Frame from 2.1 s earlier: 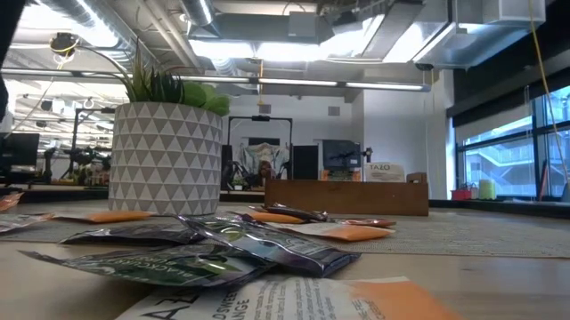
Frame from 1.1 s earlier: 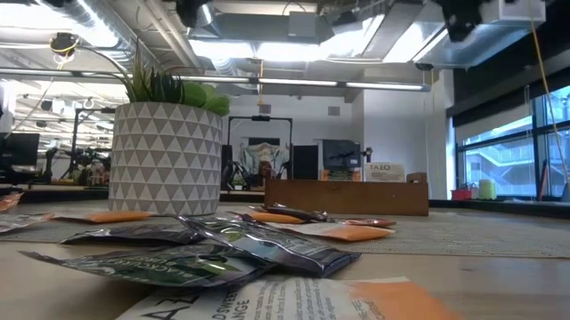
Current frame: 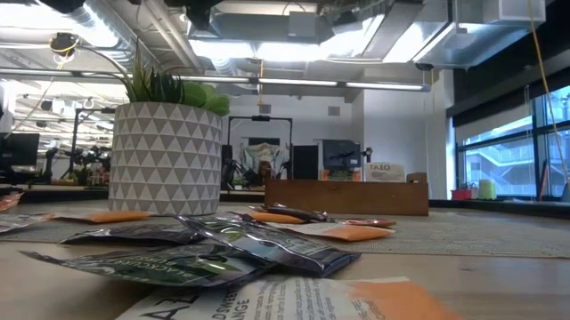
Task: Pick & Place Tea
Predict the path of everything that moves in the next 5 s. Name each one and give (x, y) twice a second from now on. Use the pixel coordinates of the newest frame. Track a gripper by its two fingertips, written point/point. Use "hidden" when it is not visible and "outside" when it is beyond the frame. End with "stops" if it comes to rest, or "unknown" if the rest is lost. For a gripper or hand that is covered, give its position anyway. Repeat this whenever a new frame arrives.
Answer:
dark purple tea packet: hidden hidden hidden (298, 86) (302, 116) (300, 150) (297, 166) (297, 174) (297, 180) stops
robot's left gripper: outside outside outside outside outside outside outside outside outside (339, 48)/(341, 34) (343, 138)/(350, 130)
robot's right gripper: outside outside outside (306, 19)/(306, 20) (314, 101)/(314, 101) (308, 134)/(308, 134) (303, 151)/(304, 151) (303, 153)/(304, 152) (317, 112)/(317, 112) (376, 142)/(367, 147) (375, 206)/(366, 205)

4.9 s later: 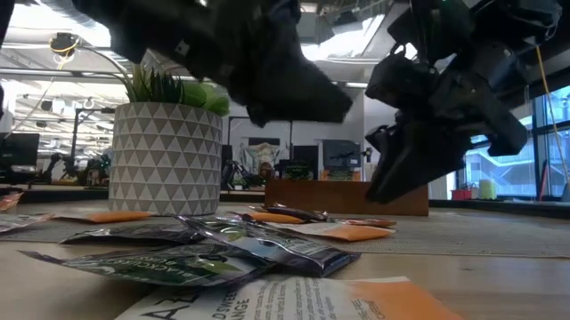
dark foil tea packet: (294, 212) (294, 212) (296, 206) (300, 207) (304, 207) (308, 207) (311, 206) (313, 208) (315, 211) stops
orange and white tea packet: (265, 217) (265, 217) (267, 217) (267, 217) (267, 216) (268, 216) (273, 214) (276, 215) stops
robot's left gripper: (346, 121)/(352, 111) (325, 179)/(332, 176) (302, 205)/(310, 202) (299, 209)/(313, 199) (302, 206)/(319, 192) (296, 213)/(325, 187) (308, 225)/(338, 198) (311, 218)/(340, 190) (318, 212)/(347, 182) (323, 213)/(347, 185) (327, 206)/(340, 191)
robot's right gripper: (376, 201)/(367, 199) (382, 228)/(373, 225) (394, 239)/(386, 235) (394, 240)/(386, 235) (390, 238)/(383, 234) (395, 240)/(388, 237) (398, 242)/(390, 238) (397, 241)/(389, 237) (392, 238)/(385, 235) stops

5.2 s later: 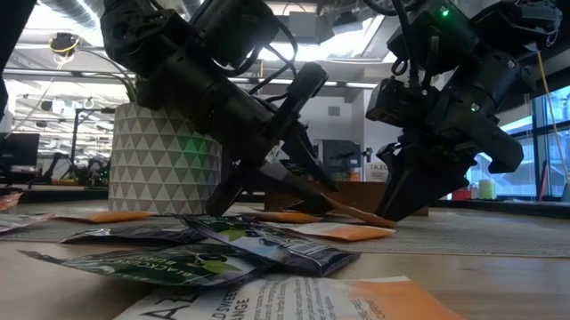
orange peach tea packet: (358, 212) (356, 214) (385, 188) (406, 171) (401, 173) (403, 172) (405, 174) (397, 172) (376, 158) (354, 145) (347, 153)
robot's left gripper: (328, 204)/(337, 195) (332, 200)/(332, 200) (364, 159)/(364, 159) (392, 129)/(392, 128) (374, 148)/(374, 148) (375, 148)/(375, 147) (374, 148)/(375, 147) (344, 91)/(353, 78) outside outside outside
robot's right gripper: (390, 237)/(383, 233) (380, 228)/(373, 224) (405, 152)/(396, 154) (413, 79)/(394, 97) (409, 115)/(388, 137) (403, 130)/(393, 140) (400, 138)/(400, 138) (397, 124)/(397, 124) (371, 79)/(371, 79) (360, 121)/(361, 121) (362, 127)/(362, 127)

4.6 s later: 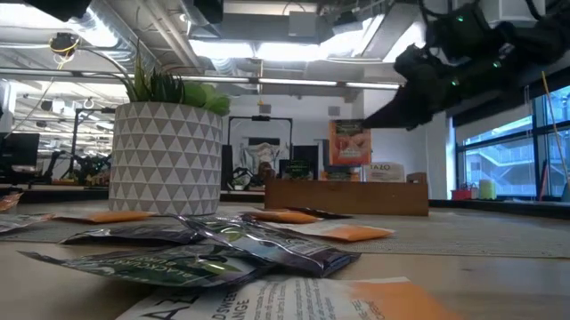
orange peach tea packet: (350, 142) (346, 156) (344, 172) (343, 182) (341, 186) stops
robot's left gripper: outside outside outside outside outside outside (358, 2)/outside (447, 10)/outside (542, 50)/outside outside outside
robot's right gripper: (363, 124)/(363, 124) (361, 133)/(361, 133) (354, 159)/(354, 159) (356, 165)/(356, 165) (355, 166)/(355, 165) (353, 108)/(353, 111) (409, 34)/(391, 44) (535, 6)/(489, 34) outside outside outside

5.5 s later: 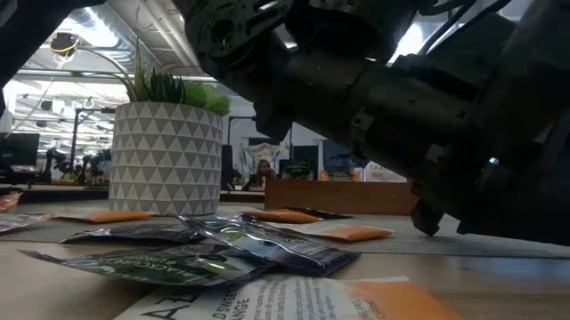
robot's left gripper: outside outside outside outside outside outside outside outside outside outside (419, 71)/(431, 59)

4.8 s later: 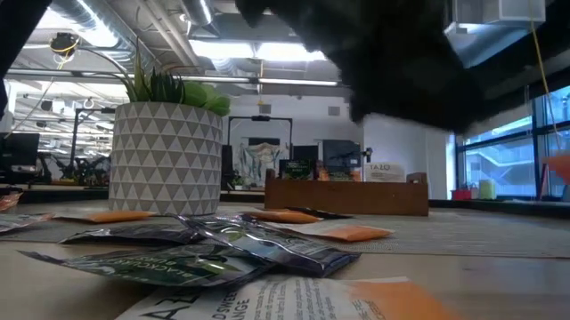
orange peach tea packet: (563, 165) (462, 95) (433, 74) (426, 75) hidden hidden hidden hidden hidden hidden (363, 25)
robot's left gripper: (475, 126)/(491, 114) (377, 89)/(386, 77) (375, 96)/(385, 84) (401, 65)/(412, 49) (405, 60)/(406, 59) (381, 34)/(382, 34) outside outside outside outside (348, 14)/outside
robot's right gripper: outside (493, 75)/(492, 75) (462, 75)/(462, 75) (449, 70)/(449, 70) (450, 67)/(447, 69) (480, 20)/(462, 33) outside outside outside outside outside

